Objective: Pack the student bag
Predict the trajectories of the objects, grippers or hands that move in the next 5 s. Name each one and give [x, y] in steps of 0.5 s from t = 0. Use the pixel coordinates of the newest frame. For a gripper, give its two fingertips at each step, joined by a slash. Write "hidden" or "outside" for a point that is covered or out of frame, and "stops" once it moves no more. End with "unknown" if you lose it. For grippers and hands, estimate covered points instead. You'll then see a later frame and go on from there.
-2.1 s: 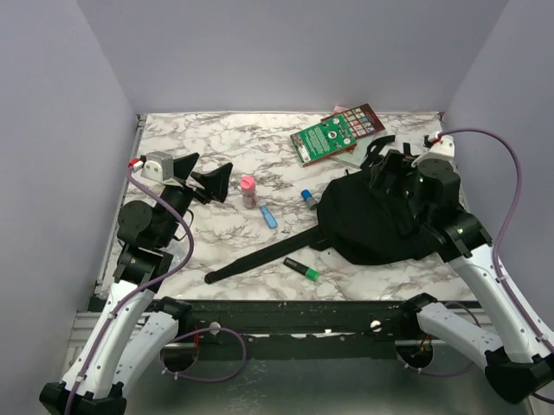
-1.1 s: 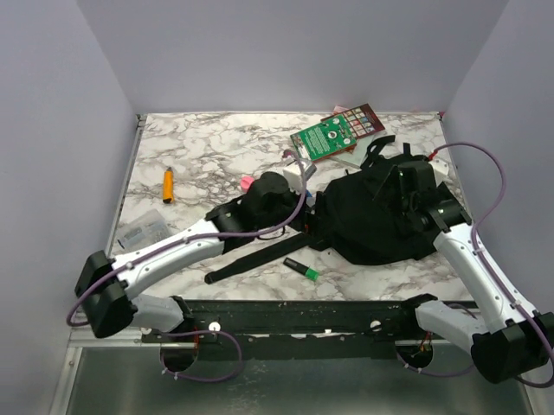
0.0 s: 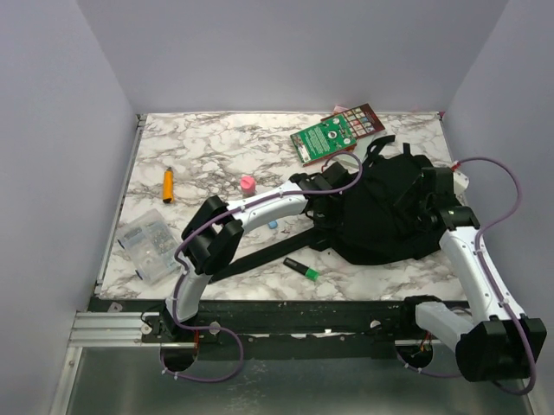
black highlighter with green cap: [301, 269] [301, 271] [301, 272] [301, 272] [301, 273] [303, 276] stops
robot's left gripper: [332, 232]/[342, 232] [336, 241]/[343, 242] [340, 247]/[345, 247] [342, 248]/[345, 248] [342, 248]/[345, 248] [344, 250]/[346, 250] [346, 254]/[348, 254] [346, 254]/[347, 254] [343, 251]/[345, 251] [336, 232]/[357, 239] [329, 243]/[350, 250]
robot's right gripper: [404, 204]/[422, 218] [422, 217]/[432, 232] [418, 223]/[424, 237] [422, 230]/[425, 237] [425, 226]/[425, 226] [400, 201]/[400, 201] [373, 178]/[373, 178] [354, 170]/[358, 172] [369, 198]/[389, 205] [376, 199]/[400, 208] [381, 192]/[394, 197]

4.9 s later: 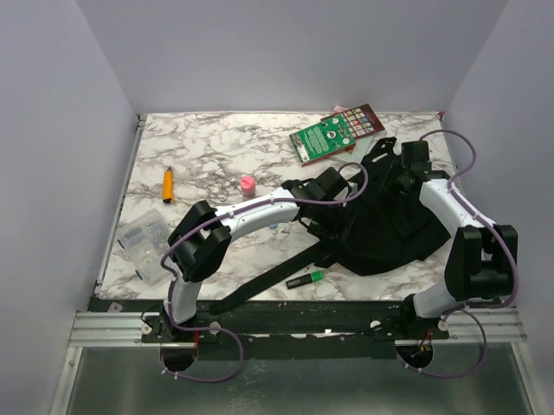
black highlighter with green cap: [305, 280] [305, 280] [305, 280] [305, 280] [305, 280] [305, 280] [305, 280] hidden hidden [306, 257] hidden
robot's left gripper: [330, 241]/[351, 248] [329, 246]/[349, 252] [328, 246]/[348, 251] [327, 243]/[348, 250] [325, 236]/[350, 245] [295, 239]/[318, 255] [294, 269]/[311, 287] [299, 274]/[312, 290] [302, 278]/[306, 283] [295, 260]/[301, 265] [292, 249]/[297, 254]
robot's right gripper: [383, 191]/[396, 197] [375, 201]/[386, 207] [358, 214]/[365, 218] [364, 205]/[379, 212] [366, 196]/[387, 203] [344, 203]/[367, 208] [331, 222]/[353, 225] [335, 229]/[357, 233] [337, 227]/[359, 232] [323, 224]/[342, 231] [302, 237]/[313, 240]

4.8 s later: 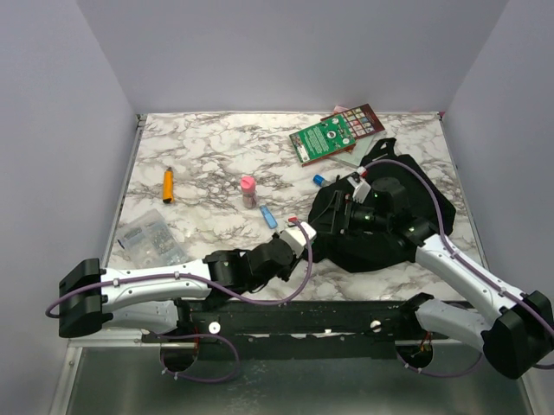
robot's left gripper: [293, 252]/[299, 257] [291, 248]/[297, 254] [294, 251]/[299, 257] [290, 247]/[303, 261] [280, 200]/[305, 220] [282, 215]/[305, 235] [284, 215]/[307, 235] [286, 216]/[308, 237] [286, 216]/[307, 236] [285, 216]/[307, 236] [294, 226]/[316, 242]
robot's right gripper: [307, 228]/[320, 233] [302, 244]/[311, 247] [298, 246]/[304, 247] [302, 247]/[303, 247] [369, 171]/[371, 172] [387, 188]/[390, 188] [369, 196]/[372, 196] [371, 196]/[374, 195] [384, 197]/[386, 196] [381, 201]/[399, 197] [369, 201]/[384, 201]

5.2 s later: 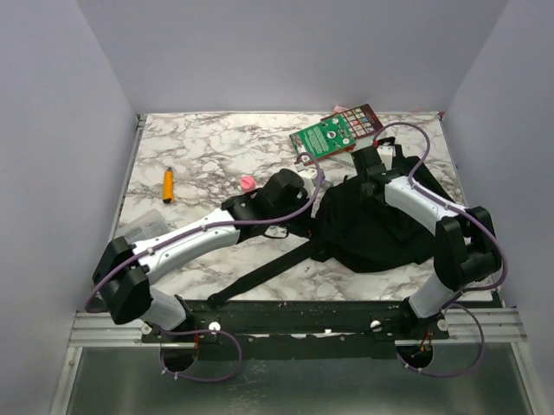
glue stick with blue cap: [323, 182] [323, 182] [323, 182] [323, 182] [323, 182] [323, 182] [323, 182] [323, 182] [323, 182] [350, 189] [385, 197]
robot's left gripper: [312, 227]/[335, 236] [334, 237]/[352, 238] [327, 243]/[347, 244] [316, 211]/[338, 221] [302, 198]/[326, 211] [296, 194]/[321, 207] [296, 194]/[321, 207] [297, 196]/[322, 209] [299, 197]/[323, 210] [302, 201]/[326, 213] [306, 206]/[329, 217]
robot's right gripper: [372, 197]/[383, 198] [382, 200]/[386, 200] [385, 196]/[392, 198] [378, 208]/[389, 211] [359, 169]/[380, 171] [310, 174]/[328, 170] [310, 177]/[324, 172] [312, 182]/[321, 178] [315, 180]/[317, 179] [343, 153]/[347, 153] [403, 187]/[408, 188]

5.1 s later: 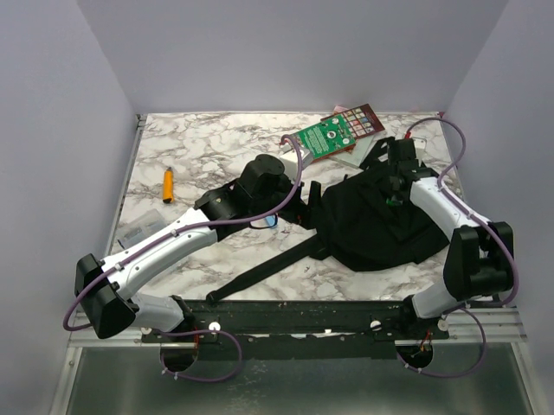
black backpack: [383, 216] [383, 216] [379, 216] [370, 217] [362, 219] [362, 219] [363, 219] [365, 219] [365, 219] [369, 218] [374, 218]
glue stick with blue cap: [395, 200] [393, 207] [388, 214] [374, 216] [363, 216] [365, 215] [367, 213] [369, 212] [370, 214] hidden hidden
robot's left gripper: [306, 206]/[329, 217] [306, 206]/[329, 218] [307, 207]/[330, 219] [309, 210]/[331, 221] [311, 216]/[333, 226] stops
robot's right gripper: [398, 188]/[403, 189] [393, 199]/[398, 199] [386, 207]/[391, 207] [369, 208]/[374, 208] [355, 209]/[363, 207] [361, 202]/[373, 201] [361, 208]/[378, 206] [378, 207]/[379, 207] [374, 206]/[392, 204] [375, 216]/[395, 214] [383, 214]/[405, 212]

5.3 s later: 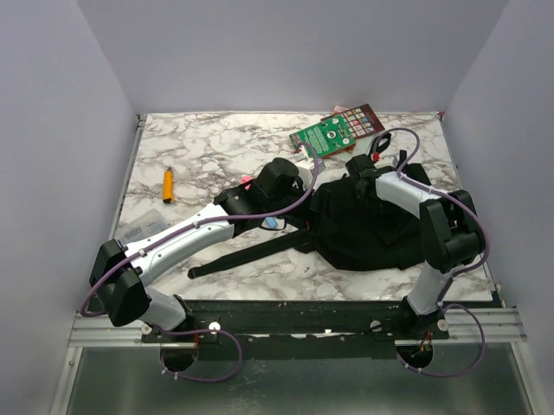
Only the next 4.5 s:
light blue eraser-like stick: [268, 217] [268, 217] [268, 217] [268, 217] hidden [268, 217] hidden [365, 190] [378, 212] [382, 212]
robot's left gripper: [314, 218]/[336, 228] [313, 215]/[335, 226] [294, 197]/[318, 209] [262, 180]/[290, 189] [257, 177]/[285, 185] [258, 177]/[287, 186] [258, 177]/[287, 186] [265, 179]/[293, 188] [272, 183]/[300, 193] [275, 185]/[302, 196]
robot's right gripper: [394, 211]/[407, 210] [376, 199]/[403, 200] [312, 189]/[333, 190] [263, 218]/[281, 214] [264, 226]/[279, 219] [269, 222]/[274, 219] [283, 202]/[289, 201] [374, 198]/[379, 201] [378, 214]/[381, 219] [380, 216]/[383, 221]

